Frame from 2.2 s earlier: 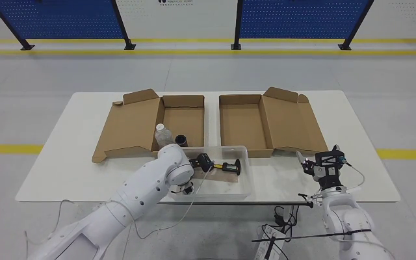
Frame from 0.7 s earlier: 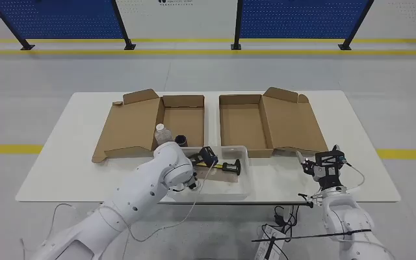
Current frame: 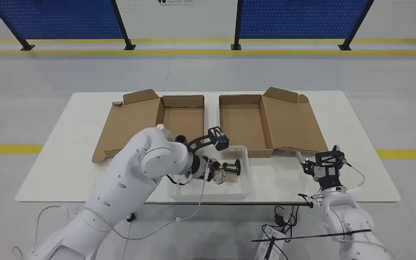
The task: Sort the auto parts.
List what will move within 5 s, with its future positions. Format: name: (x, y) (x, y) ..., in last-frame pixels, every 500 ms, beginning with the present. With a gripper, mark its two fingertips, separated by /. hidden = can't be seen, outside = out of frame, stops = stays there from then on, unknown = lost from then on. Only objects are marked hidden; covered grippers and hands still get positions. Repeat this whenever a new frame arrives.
silver metal ring: (218, 176) (228, 177) (227, 175) (227, 173) (230, 169) (237, 156) (242, 137) (246, 133) (250, 130) (251, 125) (242, 129)
robot's left gripper: (217, 172)/(218, 173) (231, 173)/(231, 174) (230, 170)/(230, 171) (229, 170)/(229, 171) (231, 169)/(232, 170) (238, 153)/(239, 154) (239, 134)/(240, 134) (240, 134)/(240, 134) (243, 132)/(244, 133) (250, 124)/(251, 124) (238, 129)/(239, 129)

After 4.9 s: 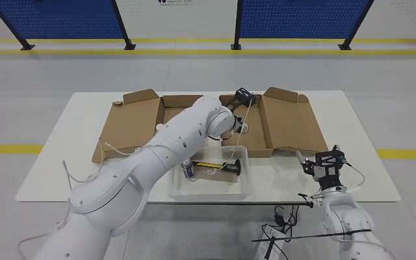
silver metal ring: (242, 128) (241, 133) (238, 135) (236, 138) (235, 140) (234, 141) (234, 143) stops
robot's left gripper: (239, 127)/(240, 128) (238, 133)/(238, 133) (235, 135)/(235, 136) (234, 137)/(234, 138) (233, 140)/(233, 140) (232, 140)/(234, 142) (229, 138)/(237, 144) (235, 127)/(246, 136) (232, 120)/(252, 137) (235, 108)/(261, 128) (233, 93)/(261, 114)

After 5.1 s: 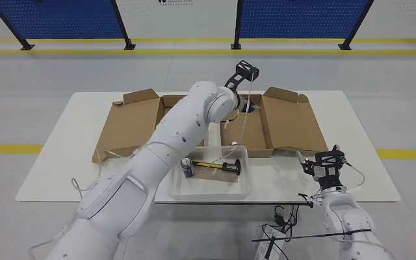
robot's left gripper: (232, 92)/(261, 114) (208, 102)/(242, 126) (159, 103)/(203, 118) (123, 111)/(171, 119) (105, 118)/(154, 123) stops
robot's right gripper: (293, 153)/(334, 147) (293, 153)/(334, 147) (293, 153)/(334, 147) (272, 155)/(310, 137) (247, 191)/(271, 153) (245, 190)/(269, 151) (214, 185)/(232, 153) (198, 185)/(211, 153) (197, 186)/(210, 153) (191, 187)/(204, 156) (185, 184)/(198, 154)

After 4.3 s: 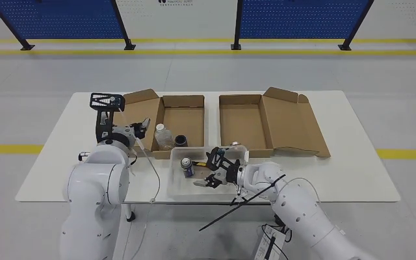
blue spray can: (187, 168) (187, 168) (187, 168) (187, 168) (186, 168) (185, 167) (184, 166) (196, 159) (208, 152) stops
robot's right gripper: (194, 187)/(207, 155) (188, 184)/(201, 154) (184, 182)/(196, 154) (181, 178)/(189, 158) (179, 176)/(185, 161) (178, 175)/(184, 161) (177, 171)/(181, 160) (180, 163)/(184, 152) (199, 156)/(204, 143) (204, 165)/(206, 149) (202, 161)/(206, 146)

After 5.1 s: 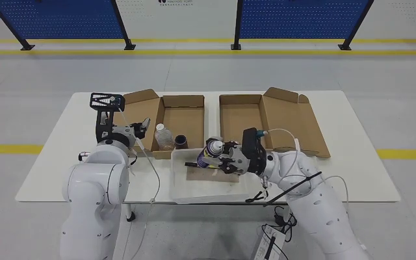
blue spray can: (209, 155) (213, 144) (217, 134) (212, 130) (201, 132) (200, 132) (199, 131) (197, 133) (197, 136) (196, 137) (196, 141)
robot's right gripper: (202, 161)/(205, 145) (201, 160)/(205, 145) (208, 143)/(214, 131) (202, 130)/(208, 121) (193, 135)/(199, 126) (191, 136)/(197, 127) (192, 135)/(198, 127) (189, 136)/(195, 128) (188, 139)/(195, 131) stops

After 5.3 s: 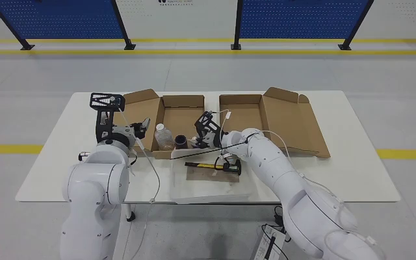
robot's right gripper: (187, 144)/(197, 132) (188, 138)/(204, 116) (196, 133)/(213, 107) (226, 160)/(247, 130) (238, 175)/(258, 140) (230, 182)/(245, 146) (225, 186)/(239, 150) (224, 188)/(237, 153) (221, 192)/(232, 158) stops

